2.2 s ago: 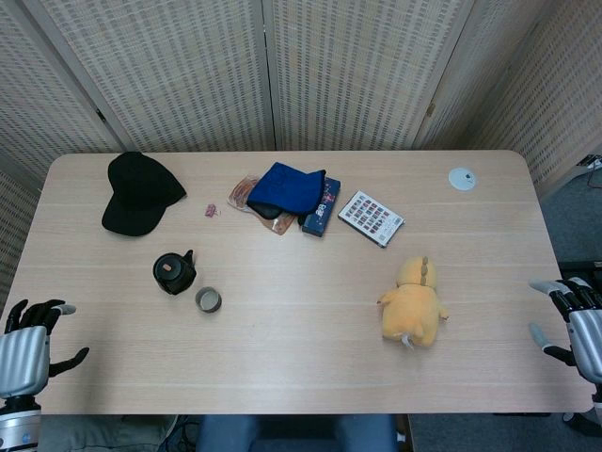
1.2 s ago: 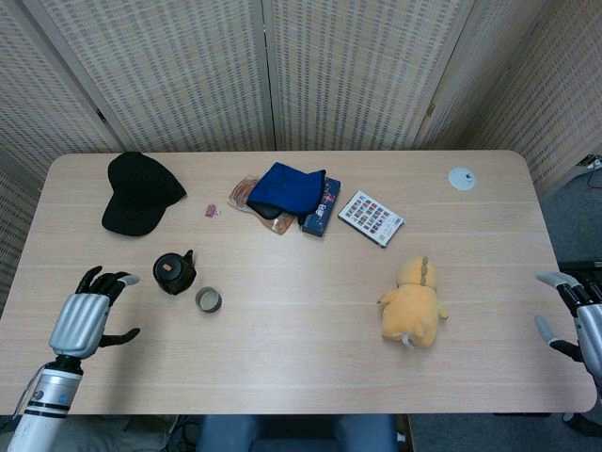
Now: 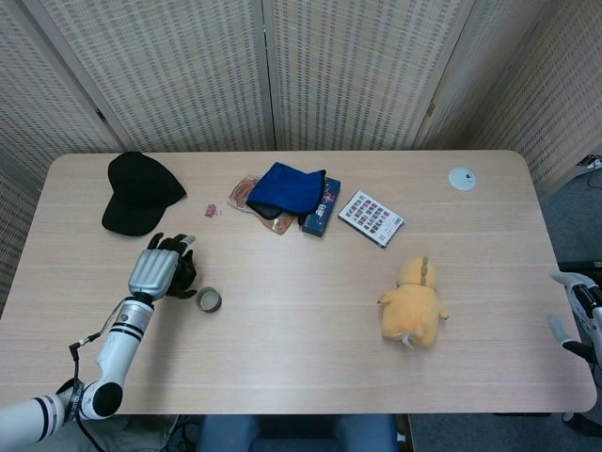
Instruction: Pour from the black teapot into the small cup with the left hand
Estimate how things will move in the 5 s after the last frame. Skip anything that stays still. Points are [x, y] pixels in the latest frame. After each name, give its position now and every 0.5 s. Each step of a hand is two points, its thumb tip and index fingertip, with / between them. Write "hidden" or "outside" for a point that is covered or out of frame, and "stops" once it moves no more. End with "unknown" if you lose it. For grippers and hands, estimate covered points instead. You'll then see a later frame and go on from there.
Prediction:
black teapot: [174, 272] [169, 269] [161, 260] [159, 256] [159, 256] [159, 256] [159, 256] [159, 256] [159, 256] [158, 259] [155, 265]
left robot hand: [196, 292]/[195, 238] [168, 283]/[171, 234] [145, 281]/[144, 228] [140, 281]/[138, 234] [159, 293]/[152, 259] [171, 292]/[154, 262] [170, 292]/[152, 266] [170, 296]/[150, 269] [172, 299]/[149, 271] [175, 301]/[147, 275] [172, 299]/[145, 278]

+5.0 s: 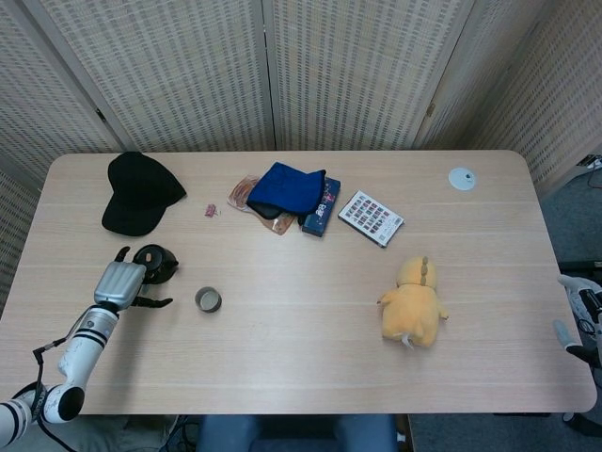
black teapot: [155, 265] [152, 271] [147, 283] [137, 279] [139, 281] [154, 286] [168, 289] [164, 285] [169, 285] [179, 285] [177, 282]
left robot hand: [172, 299]/[145, 278] [167, 284]/[140, 270] [167, 266]/[134, 269] [151, 257]/[127, 264] [150, 258]/[128, 265] [168, 265]/[143, 270] [186, 272]/[162, 274] [190, 276]/[169, 277] [198, 279]/[177, 278] [210, 284]/[191, 281] [212, 285]/[194, 282]
right robot hand: [556, 321]/[558, 278] [556, 319]/[559, 275] [562, 320]/[564, 276] [561, 321]/[564, 277] [557, 320]/[561, 276] [558, 317]/[561, 273] [562, 314]/[564, 269] [566, 316]/[569, 272] [569, 318]/[572, 273] stops

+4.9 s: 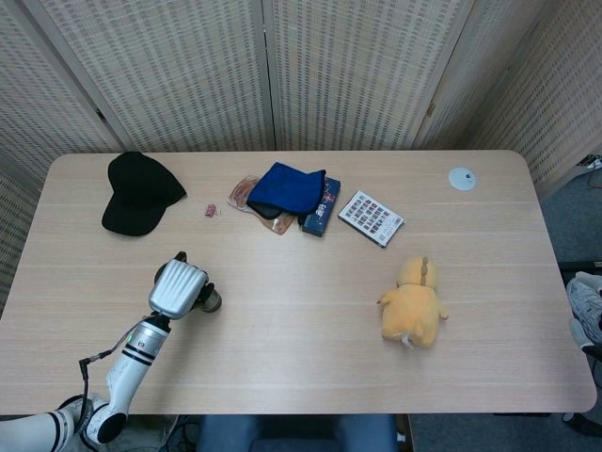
black teapot: [178, 282] [175, 281] [172, 279] [171, 278] [175, 284] [184, 293] [181, 283] [177, 276] [170, 275] [164, 275] [161, 274]
left robot hand: [213, 284]/[194, 282] [211, 285]/[193, 283] [209, 285]/[192, 283] [208, 285]/[191, 283] [210, 284]/[191, 282] [210, 278]/[187, 276] [199, 262]/[176, 265] [188, 253]/[164, 259] [177, 249]/[155, 257] [170, 245]/[149, 256] [166, 245]/[146, 255]

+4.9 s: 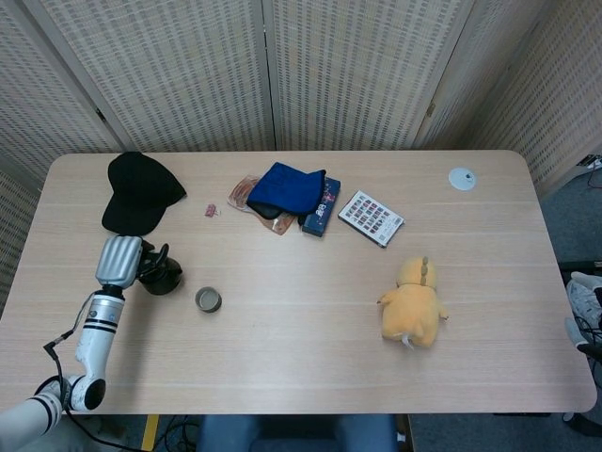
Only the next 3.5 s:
left robot hand: [167, 245]/[146, 255] [166, 247]/[145, 256] [168, 250]/[147, 258] [167, 250]/[149, 258] [166, 250]/[152, 250] [152, 260]/[137, 243] [119, 285]/[104, 257] [92, 306]/[76, 277]
right robot hand: [567, 318]/[572, 274] [568, 319]/[573, 275] [569, 319]/[574, 275] [569, 318]/[574, 275] [569, 318]/[574, 274] [566, 318]/[570, 275] [554, 321]/[555, 279] [542, 324]/[541, 283]

